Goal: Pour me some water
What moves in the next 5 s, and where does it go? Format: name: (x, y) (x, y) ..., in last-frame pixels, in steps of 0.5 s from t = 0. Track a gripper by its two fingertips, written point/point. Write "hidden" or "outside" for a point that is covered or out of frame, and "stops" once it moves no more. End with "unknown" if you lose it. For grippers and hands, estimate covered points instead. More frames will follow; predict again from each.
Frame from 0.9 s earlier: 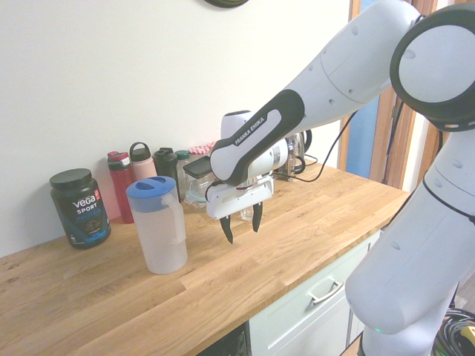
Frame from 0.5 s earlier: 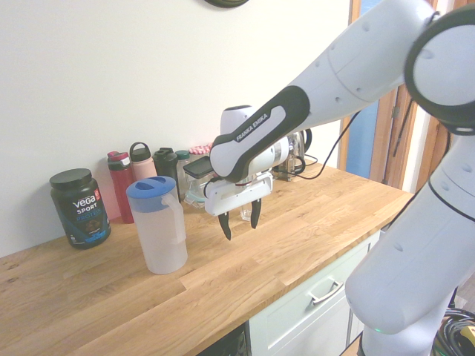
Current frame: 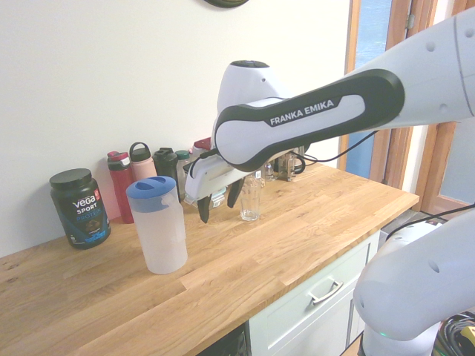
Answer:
translucent pitcher with blue lid: (158, 225) (158, 225) (158, 225) (158, 225) (155, 227) (164, 222) (204, 209) (262, 195) (300, 181) (303, 172) (301, 164)
robot gripper: (206, 222)/(230, 207) (170, 233)/(197, 215) (164, 230)/(189, 213) (167, 225)/(183, 214) (170, 222)/(178, 216) (181, 211)/(186, 208) (222, 194)/(226, 192) (282, 177)/(286, 174) (320, 161)/(323, 159) (316, 152)/(319, 150) (307, 148)/(309, 146)

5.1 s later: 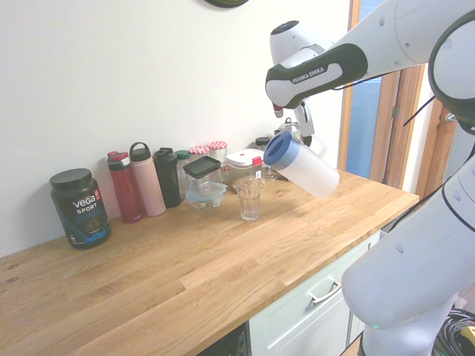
translucent pitcher with blue lid: (301, 163) (298, 165) (294, 166) (293, 165) (302, 151) (306, 151) (315, 165) (279, 163) (235, 171) (187, 185) (164, 201)
robot gripper: (307, 148)/(309, 145) (301, 149)/(303, 147) (298, 151)/(300, 148) (297, 149)/(299, 147) (312, 130)/(315, 128) (324, 131)/(327, 129) (335, 148)/(340, 146) (300, 153)/(305, 151) (254, 164)/(259, 161) (203, 178)/(208, 175) (177, 194)/(182, 191)

